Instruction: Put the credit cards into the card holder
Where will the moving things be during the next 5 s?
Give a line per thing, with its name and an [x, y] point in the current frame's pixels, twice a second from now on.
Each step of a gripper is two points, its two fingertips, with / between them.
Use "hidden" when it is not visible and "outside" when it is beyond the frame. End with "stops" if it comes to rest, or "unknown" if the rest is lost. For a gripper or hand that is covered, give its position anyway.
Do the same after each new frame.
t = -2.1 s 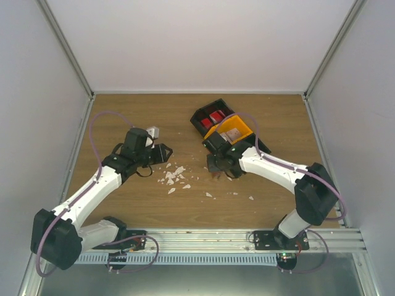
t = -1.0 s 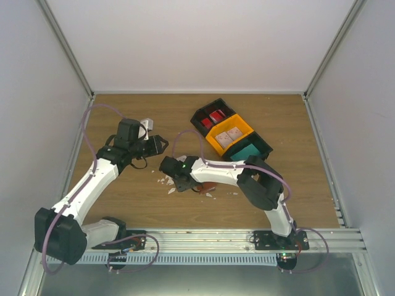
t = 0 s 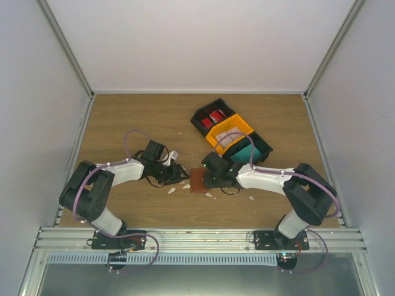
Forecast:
brown leather card holder: [199, 180] [193, 179] [192, 179] [191, 177] stops
robot's right gripper: [208, 180]/[209, 180] [203, 178]/[208, 177] [202, 185]/[209, 183] [200, 178]/[206, 177] [201, 170]/[207, 169] [210, 171]/[221, 171] [198, 167]/[210, 167] [202, 171]/[211, 172] [205, 171]/[208, 172] [205, 171]/[206, 171] [203, 173]/[203, 173]

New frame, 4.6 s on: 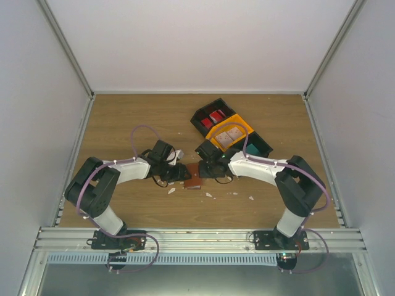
robot's right gripper: [205, 172]/[205, 172] [201, 171]/[201, 171] [197, 171]/[197, 171] [192, 172]/[193, 172] [194, 173]/[194, 173] [194, 173]/[195, 173] [197, 173]/[197, 173] [195, 174]/[195, 174] [194, 174]/[194, 174] [193, 173]/[193, 173] [191, 167]/[196, 166]

